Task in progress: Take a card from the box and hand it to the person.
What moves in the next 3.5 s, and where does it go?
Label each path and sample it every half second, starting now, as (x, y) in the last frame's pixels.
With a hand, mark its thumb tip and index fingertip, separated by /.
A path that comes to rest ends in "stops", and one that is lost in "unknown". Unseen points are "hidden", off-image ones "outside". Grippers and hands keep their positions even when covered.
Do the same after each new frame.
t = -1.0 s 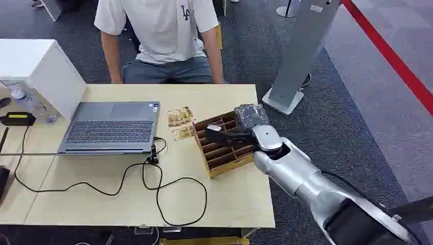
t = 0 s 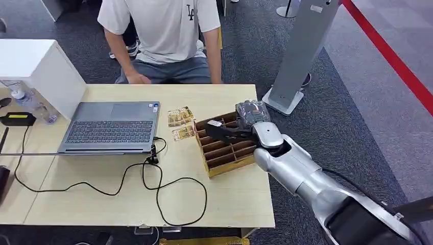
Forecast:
yellow printed card: hidden hidden hidden (200, 106) (188, 110) (181, 114) stops
human hand on the left: (150, 82)/(145, 87) (178, 75)/(178, 84) (205, 69)/(211, 80) (192, 86)/(205, 95) (186, 89)/(189, 102) (175, 88)/(168, 103) (152, 95)/(145, 108) (129, 102)/(122, 112)
right five-fingered robot hand: (239, 122)/(238, 113) (229, 108)/(227, 100) (219, 94)/(216, 87) (208, 104)/(204, 91) (202, 127)/(205, 93) (207, 146)/(217, 101) (218, 159)/(230, 118) (229, 171)/(244, 134)

